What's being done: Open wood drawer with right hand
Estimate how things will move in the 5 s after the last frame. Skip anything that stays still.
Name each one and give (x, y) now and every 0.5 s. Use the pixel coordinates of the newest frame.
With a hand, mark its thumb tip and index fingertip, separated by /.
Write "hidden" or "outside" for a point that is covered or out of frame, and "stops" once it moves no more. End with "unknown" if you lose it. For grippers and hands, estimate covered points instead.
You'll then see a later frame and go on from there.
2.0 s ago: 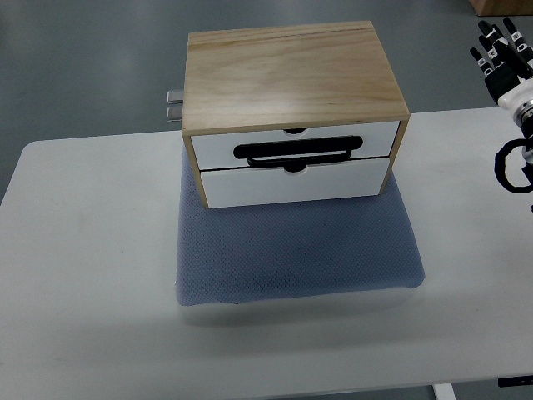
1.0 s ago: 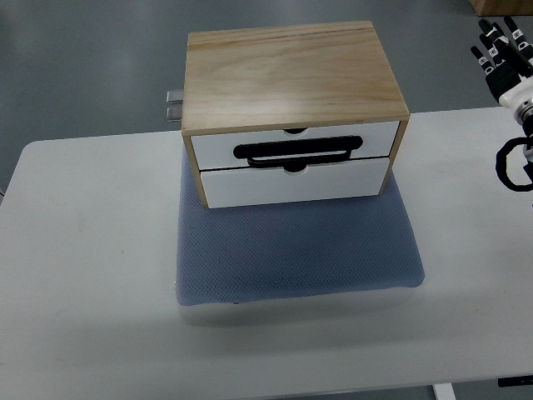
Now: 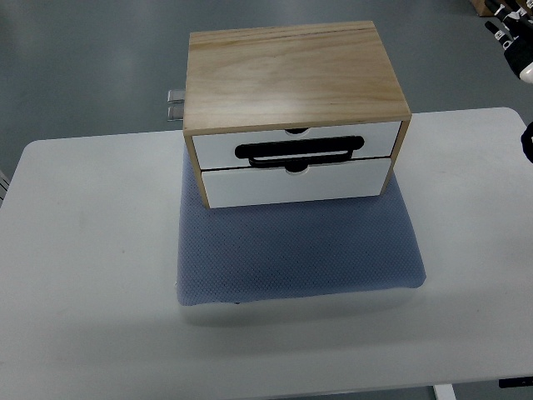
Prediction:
right robot hand: (507, 19)/(516, 0) outside outside (355, 90)/(300, 26) (336, 156)/(266, 106) (331, 197)/(270, 153) (326, 198)/(272, 153) (321, 199)/(273, 153) (318, 203)/(273, 157) (322, 208)/(275, 164) (327, 214)/(277, 171)

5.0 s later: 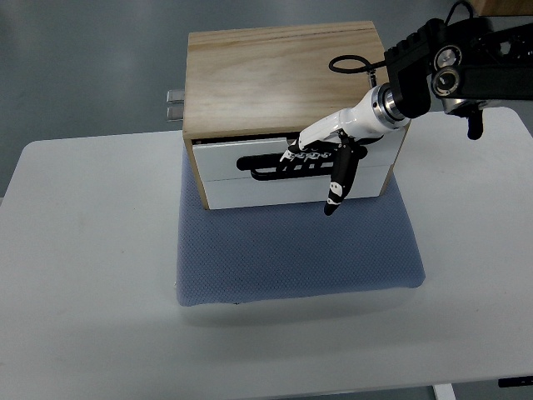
white-front wooden drawer with black handle: (297, 154) (298, 162) stops
right robot hand: (327, 214)/(277, 171) (336, 228)/(278, 190) (339, 239)/(275, 201) (341, 244)/(276, 206) (343, 242)/(278, 204) (344, 237)/(280, 198) (342, 229)/(280, 187) (335, 222)/(273, 178) (320, 184)/(247, 141) outside outside

